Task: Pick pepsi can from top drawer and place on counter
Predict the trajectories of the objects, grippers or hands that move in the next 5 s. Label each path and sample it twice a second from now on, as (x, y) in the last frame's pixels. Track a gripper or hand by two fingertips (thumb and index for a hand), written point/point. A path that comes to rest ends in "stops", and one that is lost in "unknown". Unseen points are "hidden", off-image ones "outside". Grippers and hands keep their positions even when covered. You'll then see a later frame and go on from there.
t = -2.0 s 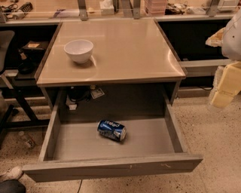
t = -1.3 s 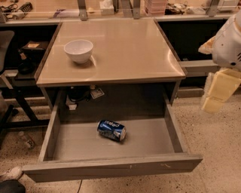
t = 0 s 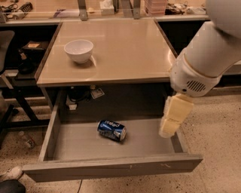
robot gripper: (165, 135)/(168, 75) (137, 133)/(144, 87) (129, 135)/(138, 93) (117, 138)/(128, 101) (114, 139)/(124, 103) (106, 146)/(117, 111) (99, 150)/(112, 116) (96, 150)/(109, 118) (92, 149)/(105, 119) (93, 147)/(106, 119) (96, 146)/(109, 119)

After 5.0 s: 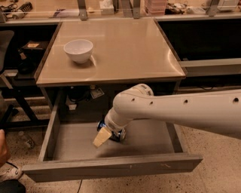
blue pepsi can: (112, 130) (112, 131) (111, 132) (109, 132) (108, 133) (108, 132) (109, 129) (112, 123) (120, 115) (127, 108) (131, 105)
robot gripper: (96, 146)/(109, 119) (99, 144)/(110, 122) (103, 138)/(109, 128) (104, 137)/(109, 129) (104, 138)/(109, 129) (103, 137)/(108, 128) (104, 134)/(109, 125) (107, 129)/(112, 119) (115, 120)/(120, 112) (122, 113)/(128, 105) (126, 110)/(132, 101)
human hand: (1, 131)/(3, 141) (1, 141)/(4, 141) outside outside outside outside outside outside outside outside outside

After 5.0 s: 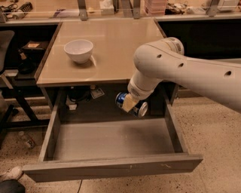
blue pepsi can: (131, 105) (137, 95) (146, 86) (149, 75) (146, 64) (140, 53) (136, 49) (134, 55) (131, 58) stops
robot gripper: (126, 110)/(132, 101) (131, 100)/(137, 91) (139, 91)/(145, 81) (142, 80)/(148, 71) (139, 69)/(146, 60) (135, 58)/(140, 49) (131, 54)/(136, 45) (128, 59)/(134, 50) (127, 62)/(132, 54) stops

